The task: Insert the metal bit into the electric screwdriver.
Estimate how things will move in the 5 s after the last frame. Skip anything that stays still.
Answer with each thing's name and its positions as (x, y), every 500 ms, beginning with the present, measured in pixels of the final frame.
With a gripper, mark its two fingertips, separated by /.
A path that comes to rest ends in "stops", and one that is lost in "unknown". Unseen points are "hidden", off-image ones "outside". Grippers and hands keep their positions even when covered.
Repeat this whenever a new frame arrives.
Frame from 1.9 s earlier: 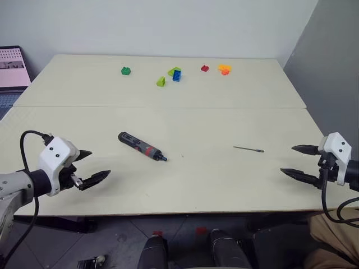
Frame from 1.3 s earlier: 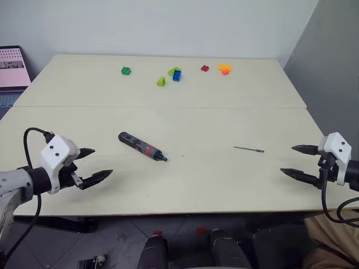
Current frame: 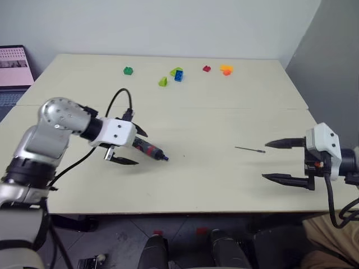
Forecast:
dark gray electric screwdriver: (144, 146) (144, 146) (144, 146) (146, 145) (146, 145) (146, 145) (146, 145) (146, 145) (147, 145) (147, 144) (179, 123)
left gripper: (148, 137)/(139, 163) (157, 141)/(145, 164) (159, 143)/(146, 165) (163, 143)/(149, 163) (164, 146)/(155, 162) (162, 146)/(151, 161) (162, 147)/(150, 163) (164, 149)/(153, 165) (162, 150)/(157, 163) (164, 148)/(161, 158) (193, 111)/(196, 121)
right gripper: (265, 145)/(261, 175) (259, 140)/(255, 171) (255, 143)/(251, 177) (254, 147)/(249, 181) (252, 151)/(248, 186) (252, 152)/(248, 187) (252, 152)/(248, 187) (251, 152)/(248, 187) (252, 154)/(248, 189) (251, 153)/(248, 188) (253, 138)/(248, 172)

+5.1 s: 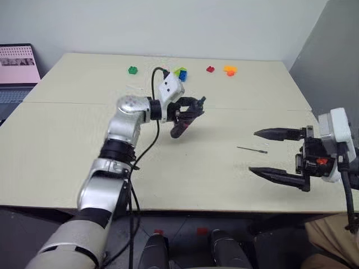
dark gray electric screwdriver: (187, 118) (190, 111) (184, 115) (179, 119) (174, 122) (177, 122) (180, 122) (179, 121) (181, 120) (189, 117) (189, 124)
thin metal bit: (253, 150) (253, 150) (253, 150) (253, 150) (253, 150) (253, 150) (253, 150) (253, 150) (248, 142) (231, 106) (215, 64)
left gripper: (200, 101)/(204, 112) (192, 91)/(201, 97) (184, 96)/(194, 102) (177, 101)/(187, 107) (171, 104)/(182, 110) (174, 104)/(185, 109) (176, 104)/(188, 109) (176, 103)/(187, 108) (177, 102)/(189, 107) (184, 99)/(197, 103) (187, 106)/(200, 111)
right gripper: (254, 134)/(248, 168) (252, 115)/(243, 146) (250, 117)/(242, 148) (249, 119)/(242, 150) (249, 120)/(244, 150) (253, 132)/(250, 155) (257, 143)/(256, 159) (256, 146)/(255, 152) (249, 141)/(248, 143) (231, 107)/(231, 110) (214, 67)/(213, 70)

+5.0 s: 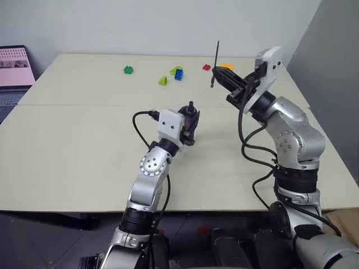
dark gray electric screwdriver: (189, 124) (187, 122) (185, 120) (183, 119) stops
thin metal bit: (215, 64) (194, 66) (187, 69) (186, 69) (186, 67) (181, 71) (182, 75) stops
left gripper: (187, 106)/(200, 111) (185, 104)/(198, 109) (181, 103)/(194, 108) (179, 102)/(192, 106) stops
right gripper: (214, 67)/(213, 70) (194, 69)/(191, 72) (187, 72)/(185, 75) (186, 72)/(183, 74) (186, 70)/(183, 72) (182, 72)/(179, 75) (183, 77)/(181, 79) stops

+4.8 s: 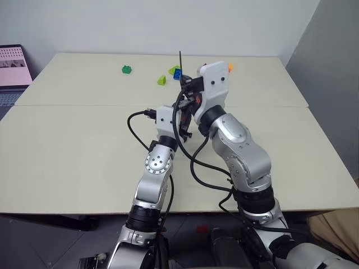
thin metal bit: (182, 75) (181, 77) (182, 79) (182, 79) (182, 79) (182, 78) (182, 77) (182, 79) (182, 79) (182, 81) (181, 83)
right gripper: (183, 76)/(181, 78) (182, 78)/(179, 80) (183, 79)/(180, 81) (183, 79)/(181, 81) (183, 79)/(180, 81) (183, 77)/(181, 80) (183, 77)/(181, 79) (182, 78)/(180, 81) (183, 80)/(181, 82) (183, 82)/(180, 84) (182, 85)/(180, 87)

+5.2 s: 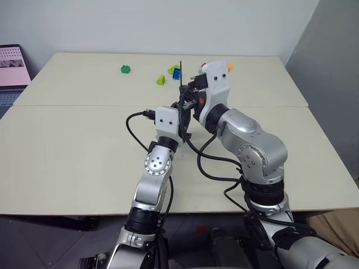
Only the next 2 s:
dark gray electric screwdriver: (181, 119) (181, 118) (170, 96) (174, 114) (180, 127)
thin metal bit: (181, 83) (182, 82) (188, 63) (208, 110) (214, 137)
left gripper: (176, 102)/(190, 105) (177, 102)/(190, 105) (172, 83)/(182, 89) (183, 110)/(188, 118) (191, 129)/(193, 143)
right gripper: (182, 86)/(179, 87) (194, 77)/(179, 83) (248, 78)/(227, 96) (258, 113)/(250, 143) (261, 126)/(257, 157)

